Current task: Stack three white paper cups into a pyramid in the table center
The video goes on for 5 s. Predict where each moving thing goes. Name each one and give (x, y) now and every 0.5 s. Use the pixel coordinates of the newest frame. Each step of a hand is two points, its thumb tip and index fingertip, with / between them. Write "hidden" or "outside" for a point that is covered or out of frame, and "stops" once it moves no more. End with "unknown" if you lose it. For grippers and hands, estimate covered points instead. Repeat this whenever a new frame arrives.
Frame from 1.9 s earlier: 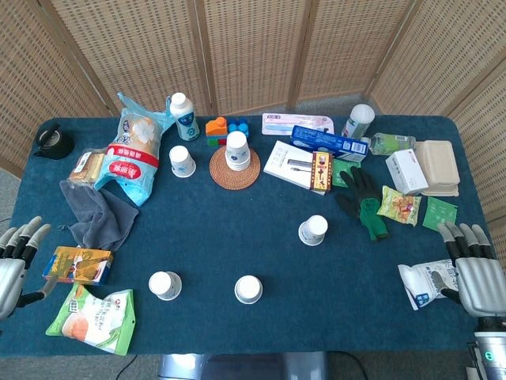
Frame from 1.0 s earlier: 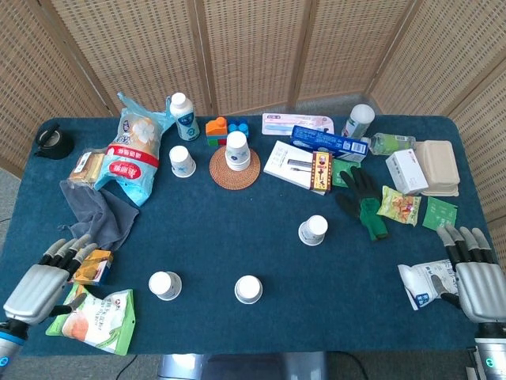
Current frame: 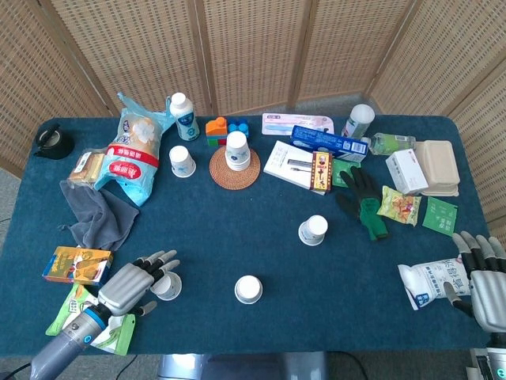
white paper cup: (165, 286) (166, 288) (167, 275) (179, 253) (205, 249) (210, 251) stops
left robot hand: (156, 303)/(179, 262) (165, 301)/(184, 276) (166, 287)/(179, 270) (179, 262)/(193, 242) (205, 258)/(218, 239) (213, 256)/(229, 236) (210, 263)/(233, 231) (198, 257)/(221, 223) (169, 255)/(189, 217) (142, 253)/(158, 212) (127, 253)/(140, 209)
right robot hand: (446, 283)/(453, 234) (449, 285)/(458, 236) (448, 284)/(456, 236) (447, 285)/(455, 236) (455, 288)/(465, 240) (456, 290)/(466, 241) (458, 290)/(469, 241) (448, 283)/(457, 234) (417, 274)/(416, 224) (386, 274)/(377, 226) (362, 283)/(344, 237)

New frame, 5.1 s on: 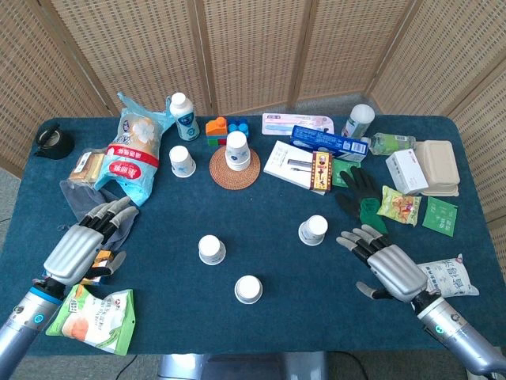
white paper cup: (248, 290) (248, 290) (248, 290) (248, 290) (248, 290) (248, 290) (248, 290) (248, 290) (248, 290) (247, 276) (240, 262)
left robot hand: (124, 253)/(136, 209) (115, 254)/(123, 208) (124, 264)/(139, 220) (163, 280)/(189, 243) (209, 296)/(243, 269) (232, 301)/(266, 278) (240, 304)/(274, 281) (247, 302)/(278, 280) (251, 298)/(266, 287) (250, 285)/(263, 272) (241, 270)/(254, 257)
right robot hand: (357, 284)/(338, 239) (343, 291)/(319, 249) (347, 286)/(323, 243) (370, 266)/(355, 220) (388, 259)/(379, 210) (399, 260)/(392, 210) (403, 262)/(398, 213) (407, 262)/(404, 213) (408, 262)/(405, 213) (406, 261)/(402, 212) (403, 261)/(399, 212)

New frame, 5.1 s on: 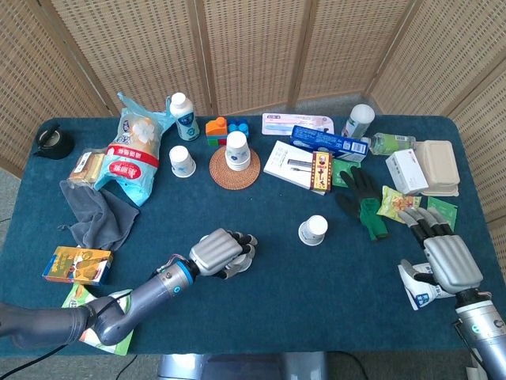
left robot hand: (240, 267)/(252, 254) (240, 263)/(253, 250) (241, 261)/(254, 248) (239, 260)/(256, 242) (236, 258)/(262, 230) (210, 253)/(236, 219) (160, 256)/(180, 215) (142, 257)/(158, 215) (134, 256)/(149, 212) (128, 255)/(141, 212) (122, 253)/(135, 209)
right robot hand: (402, 260)/(398, 212) (402, 260)/(398, 212) (402, 260)/(398, 212) (402, 260)/(398, 212) (402, 260)/(398, 212) (386, 260)/(377, 212) (353, 257)/(336, 214) (336, 253)/(315, 213) (328, 247)/(308, 209) (324, 245)/(304, 208) (320, 242)/(305, 218)

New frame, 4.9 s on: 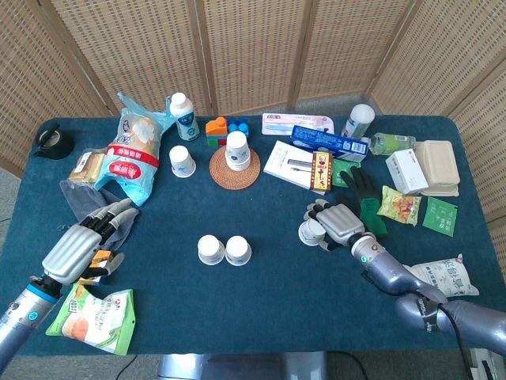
white paper cup: (313, 230) (313, 232) (308, 232) (289, 237) (269, 241) (256, 241) (244, 243) (236, 242) (232, 240) (226, 242) (221, 244)
left robot hand: (123, 254)/(137, 210) (119, 250)/(130, 207) (118, 250)/(129, 206) (114, 253)/(124, 208) (111, 252)/(121, 207) (110, 251)/(118, 206) (107, 251)/(115, 206) (106, 250)/(113, 205) (107, 249)/(114, 204) (104, 249)/(111, 204) (100, 249)/(108, 205)
right robot hand: (320, 242)/(305, 217) (319, 241)/(307, 220) (315, 241)/(301, 219) (299, 245)/(282, 223) (280, 249)/(260, 227) (266, 248)/(245, 227) (255, 250)/(232, 230) (247, 249)/(223, 229) (243, 245)/(219, 226) (236, 249)/(212, 230) (232, 250)/(206, 232)

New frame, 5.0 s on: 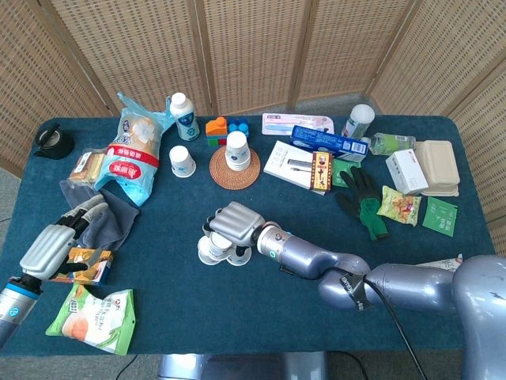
left robot hand: (100, 249)/(108, 205) (100, 249)/(108, 205) (101, 249)/(108, 205) (102, 249)/(109, 205) (104, 249)/(111, 204) (104, 249)/(111, 205) (104, 249)/(111, 205) (102, 249)/(109, 204) (97, 250)/(104, 204) (92, 251)/(98, 206) (85, 257)/(88, 211)
right robot hand: (232, 250)/(206, 232) (232, 250)/(206, 231) (233, 250)/(205, 232) (234, 249)/(205, 228) (236, 248)/(204, 225) (235, 245)/(201, 215) (239, 232)/(209, 196) (263, 209)/(240, 170) (302, 194)/(288, 153) (343, 191)/(335, 148) (374, 201)/(371, 159)

